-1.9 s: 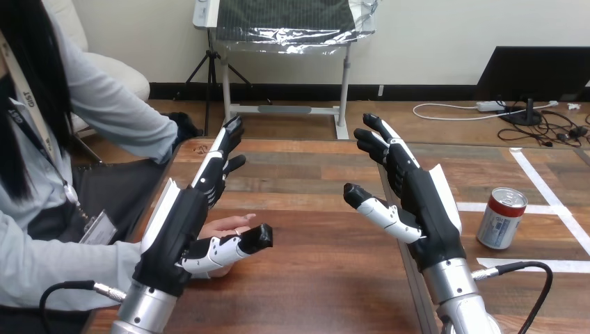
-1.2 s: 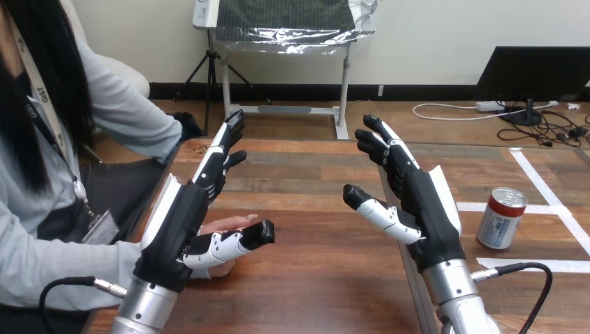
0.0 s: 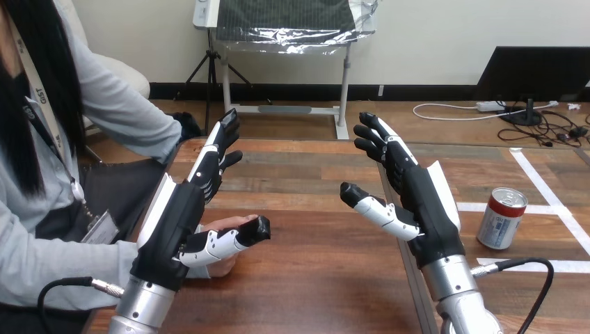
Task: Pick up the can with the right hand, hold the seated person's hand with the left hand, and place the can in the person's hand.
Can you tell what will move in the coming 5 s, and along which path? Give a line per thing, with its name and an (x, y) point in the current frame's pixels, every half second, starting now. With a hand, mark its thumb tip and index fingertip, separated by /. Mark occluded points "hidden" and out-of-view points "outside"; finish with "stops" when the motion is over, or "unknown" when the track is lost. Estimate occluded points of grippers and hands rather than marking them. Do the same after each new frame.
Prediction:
right robot hand: (344, 187)/(362, 114) (347, 188)/(365, 114) (359, 175)/(380, 96) (383, 149)/(419, 56) (410, 135)/(458, 39) (437, 124)/(495, 29) (457, 118)/(525, 26) (468, 123)/(541, 43) (482, 132)/(559, 62) (489, 148)/(565, 89) (489, 165)/(562, 118)
human hand on the left: outside outside outside outside outside outside outside outside (211, 110)/(217, 104) (162, 51)/(174, 48) outside

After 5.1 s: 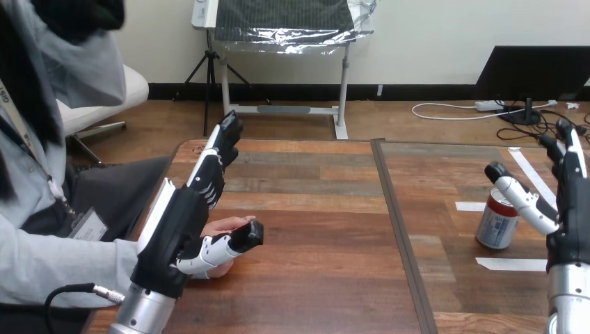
right robot hand: (489, 168)/(561, 124) (488, 179)/(556, 143) (484, 188)/(549, 158) (481, 195)/(540, 169) (479, 196)/(537, 173) (477, 195)/(534, 173) (476, 194)/(531, 173) (477, 191)/(529, 172) (477, 189)/(528, 171) stops
human hand on the left: outside outside outside outside outside outside outside outside (35, 57)/(41, 72) (131, 89)/(145, 90) (193, 96)/(202, 86)

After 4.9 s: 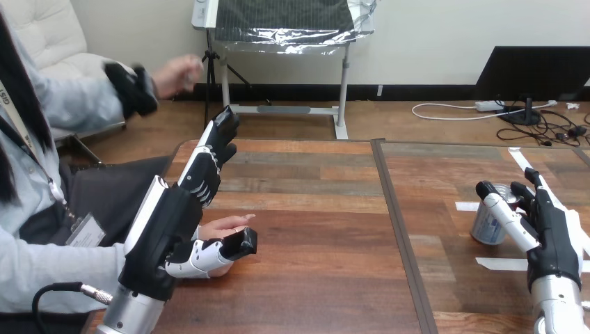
right robot hand: (479, 186)/(528, 171) (477, 187)/(525, 171) (473, 185)/(523, 166) (472, 184)/(525, 162) (474, 184)/(532, 160) (475, 184)/(539, 158) (474, 186)/(540, 164) (466, 204)/(533, 187) (462, 208)/(527, 190) (457, 209)/(522, 192) (457, 205)/(519, 191)
human hand on the left: (191, 87)/(200, 74) (200, 135)/(211, 133) outside outside outside outside outside outside outside outside outside

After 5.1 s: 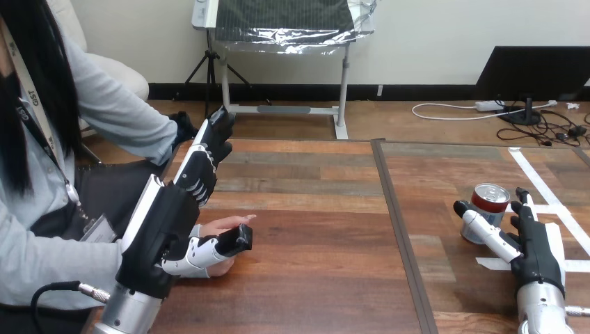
red and silver can: (485, 214) (485, 214) (485, 214) (485, 214) (483, 214) (481, 215) (477, 216) (472, 220) (469, 223) stops
left robot hand: (249, 237)/(224, 108) (252, 240)/(226, 109) (254, 242)/(228, 110) stops
right robot hand: (457, 205)/(519, 191) (458, 203)/(520, 189) (459, 200)/(520, 186) (460, 194)/(519, 179) (460, 194)/(515, 176) (459, 198)/(508, 175) (459, 200)/(500, 176) (460, 199)/(493, 182) (463, 197)/(492, 184) (463, 193)/(491, 182) (462, 190)/(490, 178)

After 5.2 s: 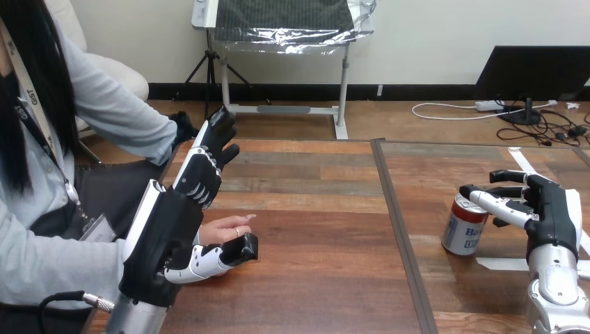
right robot hand: (462, 190)/(490, 176) (457, 190)/(490, 171) (453, 191)/(491, 167) (447, 187)/(485, 169) (442, 183)/(484, 166) (435, 185)/(481, 169) (432, 191)/(480, 173) (431, 200)/(480, 183) (429, 206)/(481, 183) (429, 211)/(479, 184) (430, 216)/(478, 186)

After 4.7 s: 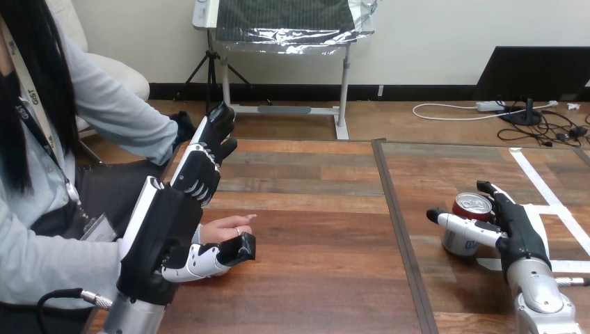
red and silver can: (466, 224) (466, 224) (467, 225) (466, 226) (465, 226) (463, 227) (458, 228) (449, 227) (442, 221) (435, 214) (430, 209)
left robot hand: (252, 245)/(223, 104) (246, 244)/(218, 102) (244, 244)/(217, 100) (242, 244)/(215, 95) (242, 245)/(215, 96) (244, 246)/(216, 97) (249, 248)/(223, 99) (266, 250)/(233, 104) (268, 253)/(234, 116) (264, 258)/(232, 130) (253, 259)/(226, 135)
right robot hand: (429, 213)/(478, 185) (431, 219)/(478, 186) (436, 219)/(474, 192) (442, 216)/(479, 199) (440, 215)/(478, 201) (438, 215)/(476, 201) (433, 217)/(471, 200) (425, 217)/(462, 199) (417, 212)/(453, 191) (410, 206)/(445, 183) (405, 202)/(439, 176)

